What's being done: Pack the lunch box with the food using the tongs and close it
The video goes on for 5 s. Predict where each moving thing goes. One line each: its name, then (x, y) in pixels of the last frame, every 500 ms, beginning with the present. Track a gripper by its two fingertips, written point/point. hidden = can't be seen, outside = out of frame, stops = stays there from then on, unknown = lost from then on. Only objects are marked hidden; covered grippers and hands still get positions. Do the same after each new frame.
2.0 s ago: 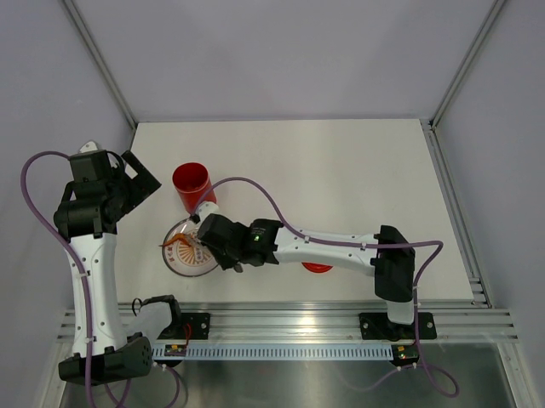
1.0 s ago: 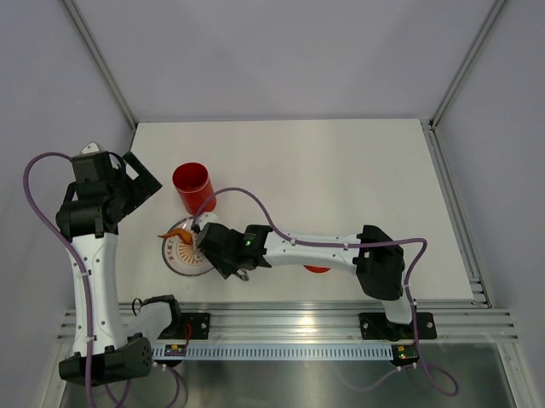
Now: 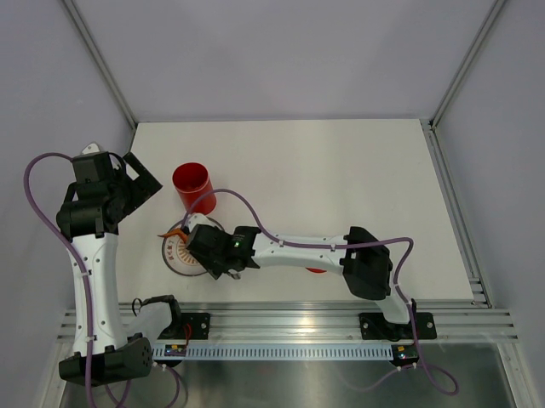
orange toy shrimp: (178, 235) (177, 235) (179, 235) (184, 231) (189, 212) (194, 175) (188, 159) (189, 165) hidden hidden hidden
metal tongs: (209, 255) (208, 256) (210, 256) (211, 249) (216, 232) (216, 198) (209, 182) (210, 186) (212, 188) (213, 186) (223, 174)
robot's left gripper: (130, 206)/(158, 183) (130, 206)/(157, 183) (130, 206)/(157, 183) (130, 206)/(157, 183) (128, 201)/(155, 179) (124, 196)/(152, 173) (125, 196)/(153, 173) (125, 196)/(153, 173) (125, 196)/(153, 173) (126, 197)/(154, 174) (128, 200)/(155, 177)
robot's right gripper: (214, 268)/(224, 257) (213, 265)/(221, 257) (217, 264)/(223, 257) (217, 255)/(222, 249) (221, 241)/(228, 235) (224, 206)/(231, 201) (218, 190)/(225, 186) (217, 195)/(224, 191) (214, 197)/(224, 191) (217, 195)/(221, 192) (228, 181)/(232, 179)

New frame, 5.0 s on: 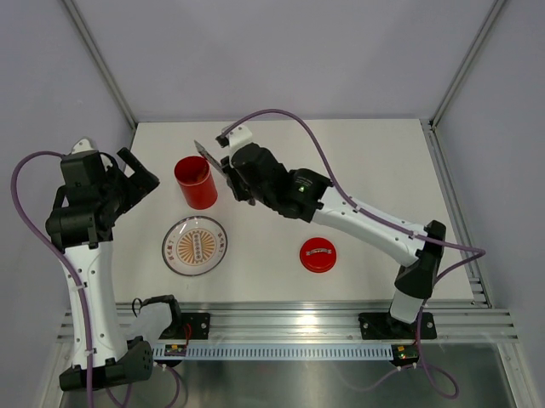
metal tongs: (224, 173) (284, 189) (284, 192) stops
red lid with metal handle: (318, 255) (318, 255) (318, 255) (318, 255) (318, 255) (318, 255) (285, 247) stops
robot's left gripper: (128, 200)/(156, 177) (130, 201)/(157, 179) (135, 203)/(162, 181) (134, 205)/(162, 184) (134, 204)/(162, 184) (136, 203)/(164, 183) (144, 203)/(172, 185) (210, 223)/(240, 215) (261, 240)/(287, 232) (274, 244)/(292, 235) (276, 249)/(288, 242)
robot's right gripper: (231, 181)/(235, 178) (287, 200)/(291, 199) (285, 202)/(298, 198) (276, 191)/(301, 185) (316, 226)/(337, 223) (326, 255)/(337, 255) (284, 256)/(294, 254) (327, 223)/(348, 224) (348, 222)/(372, 227) (345, 225)/(369, 230) (344, 227)/(368, 232)

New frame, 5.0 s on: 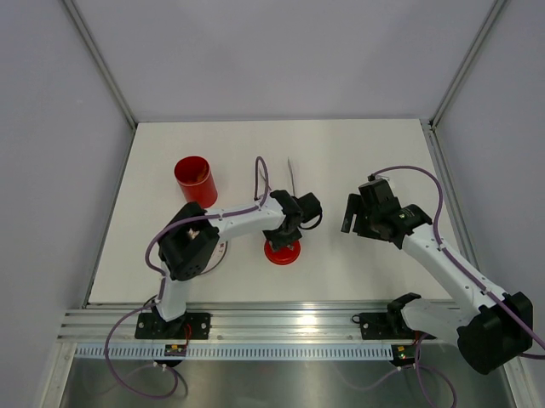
red lid with metal handle: (282, 247) (268, 243) (236, 185) (200, 168) (188, 167) (189, 167) stops
robot's left gripper: (277, 249)/(288, 243) (270, 246)/(271, 246) (229, 174)/(230, 174) (197, 165)/(198, 164) (186, 162)/(187, 162) (188, 163)/(189, 162) (191, 166)/(192, 165) (191, 168)/(192, 167) (189, 167)/(192, 166) (184, 167)/(197, 164) (181, 166)/(197, 161)
robot's right gripper: (344, 227)/(368, 232) (344, 227)/(367, 232) (341, 228)/(364, 232) (336, 228)/(359, 232) stops

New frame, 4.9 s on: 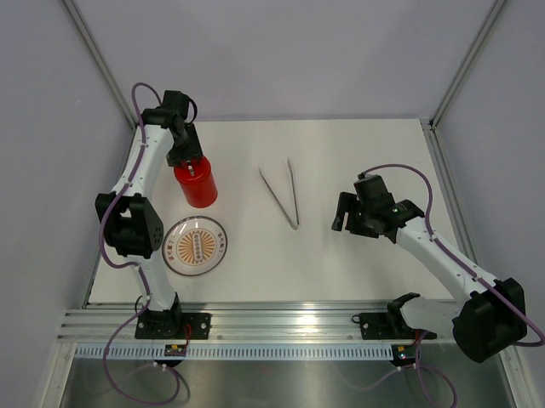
robot's left gripper: (182, 166)/(197, 162) (180, 161)/(196, 156) (181, 163)/(198, 158) (179, 157)/(196, 152) (178, 150)/(194, 144) (181, 160)/(197, 155) (176, 141)/(193, 136) (183, 156)/(199, 151) (183, 143)/(200, 139) (187, 162)/(203, 159) (184, 151)/(200, 147)

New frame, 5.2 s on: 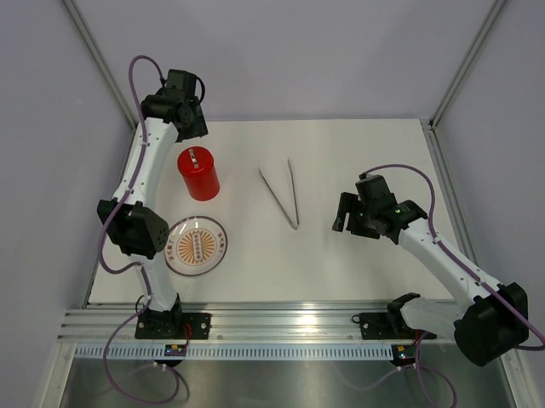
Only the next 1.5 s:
robot's left gripper: (182, 140)/(199, 135) (187, 161)/(203, 157) (173, 144)/(191, 138) (163, 189)/(192, 180)
robot's right gripper: (334, 227)/(356, 232) (334, 227)/(356, 232) (333, 227)/(357, 232) (351, 216)/(380, 226)

